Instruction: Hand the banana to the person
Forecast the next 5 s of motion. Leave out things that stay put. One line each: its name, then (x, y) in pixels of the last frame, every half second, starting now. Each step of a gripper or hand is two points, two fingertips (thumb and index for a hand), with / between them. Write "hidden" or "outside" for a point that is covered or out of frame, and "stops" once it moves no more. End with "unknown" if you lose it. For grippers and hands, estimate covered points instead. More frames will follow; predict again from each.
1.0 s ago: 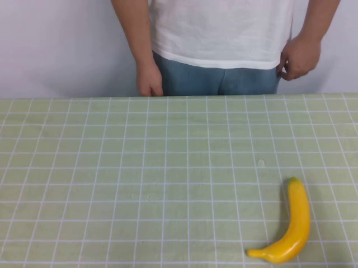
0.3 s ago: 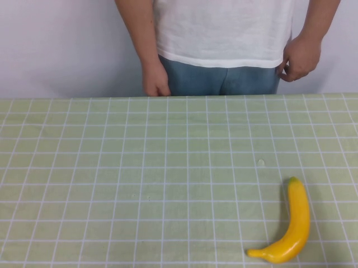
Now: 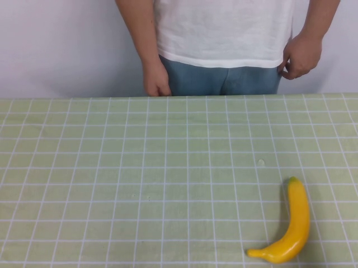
yellow banana: (293, 228) (293, 228) (293, 228) (293, 228) (293, 228) (292, 230) (281, 182) (267, 121) (254, 75) (239, 89) (224, 103)
black robot gripper: outside outside outside outside (286, 230)/(318, 235) (287, 239)/(312, 244) (277, 194)/(301, 197) (265, 135)/(287, 136) (258, 86)/(280, 84) (269, 72)/(293, 74) (281, 59)/(306, 63)
hand on the left: (167, 95)/(156, 100) (168, 95)/(157, 100) (168, 95)/(158, 100) (168, 95)/(158, 100) (168, 95)/(158, 100) (168, 95)/(158, 100) (162, 102)/(171, 114) (155, 109)/(186, 130) (148, 116)/(196, 141) (145, 117)/(188, 124) (141, 118)/(180, 108)

